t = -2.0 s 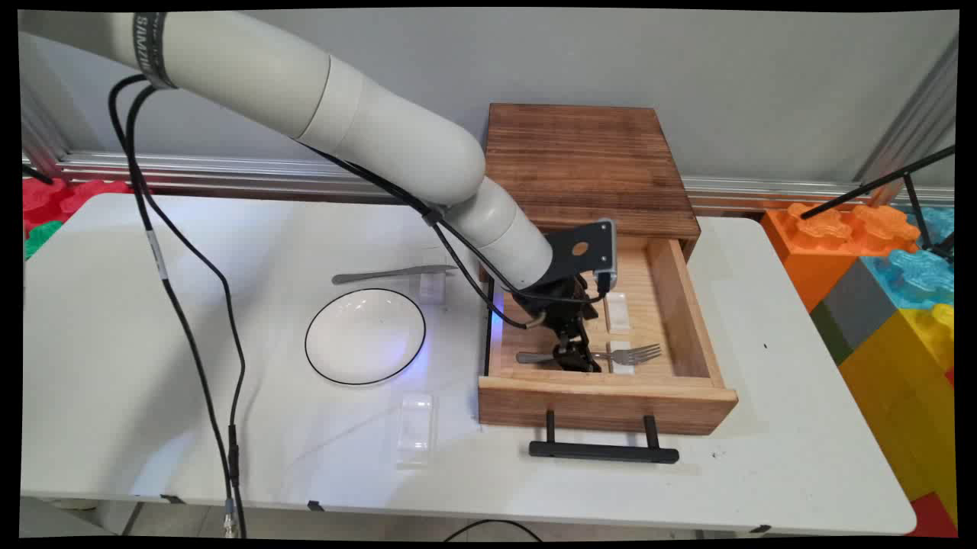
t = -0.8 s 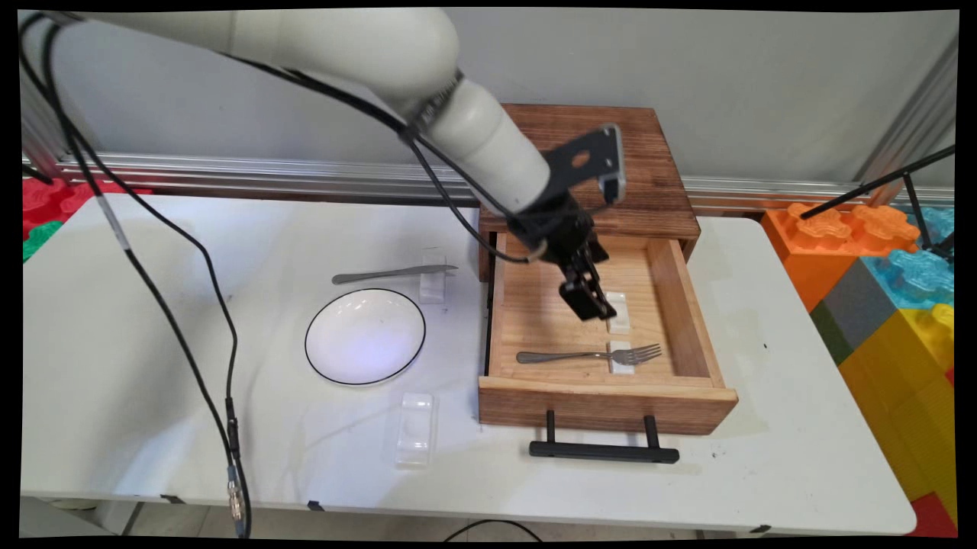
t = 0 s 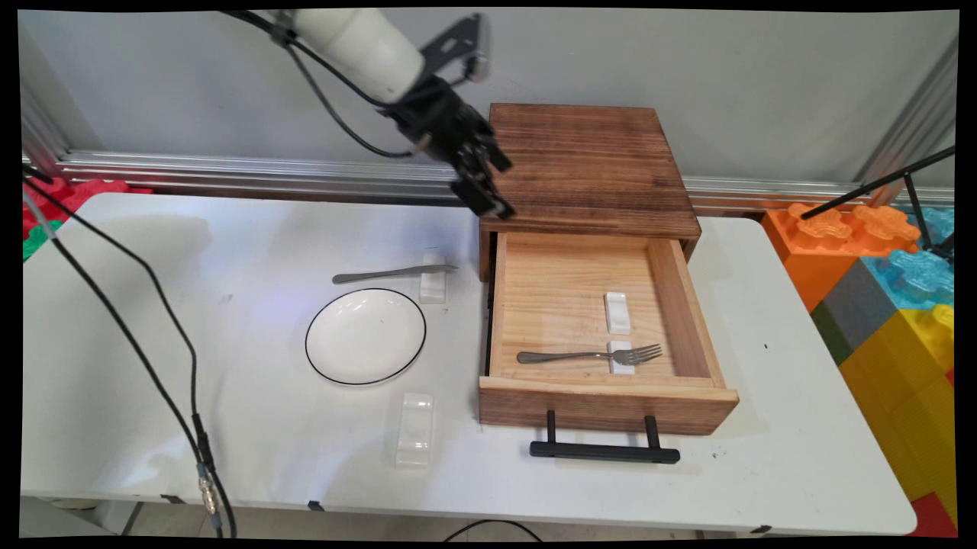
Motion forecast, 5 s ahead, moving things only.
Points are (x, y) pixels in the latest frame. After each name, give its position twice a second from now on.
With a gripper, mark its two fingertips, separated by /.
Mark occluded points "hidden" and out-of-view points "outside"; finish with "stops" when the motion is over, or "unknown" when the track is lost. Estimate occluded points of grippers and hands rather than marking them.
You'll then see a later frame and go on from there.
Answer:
black robot gripper: (508, 215)/(507, 166) (434, 197)/(434, 154) (386, 218)/(392, 175) (379, 238)/(390, 195) (383, 246)/(392, 203) (388, 255)/(397, 212) (389, 256)/(398, 215) (386, 263)/(395, 223) (385, 271)/(394, 231) (391, 276)/(399, 237) (395, 279)/(402, 240)

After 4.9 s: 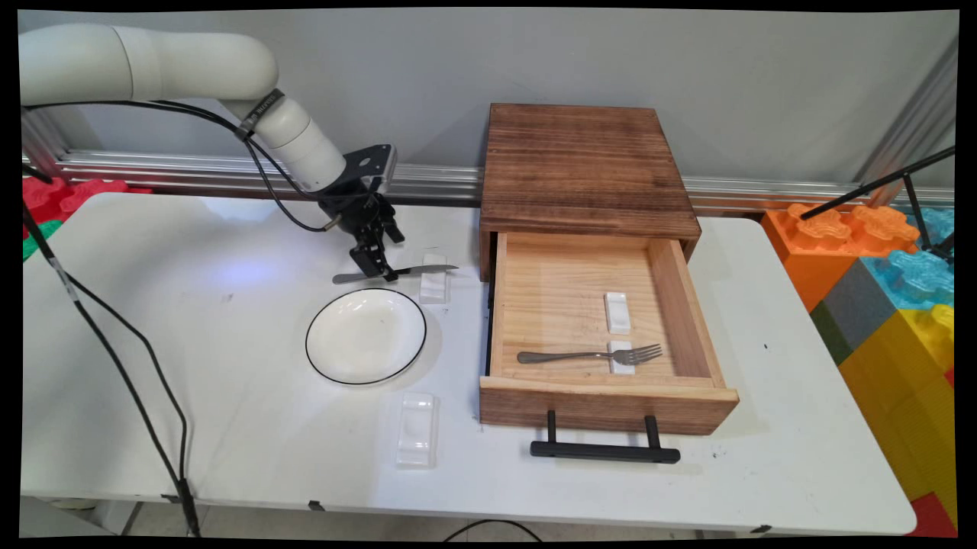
silver table knife: (394, 273) (394, 272) (394, 264) (392, 267) (389, 259) (383, 234) (397, 213) (444, 206) (528, 223) (590, 252) (608, 274)
black robot gripper: (394, 279)/(401, 239) (397, 280)/(405, 244) (403, 270)/(405, 261) (398, 273)/(401, 264) (395, 265)/(398, 256) (391, 241)/(393, 231) (405, 222)/(408, 210) (452, 215)/(453, 202) (536, 232)/(536, 218) (601, 261)/(599, 246) (609, 284)/(608, 270)

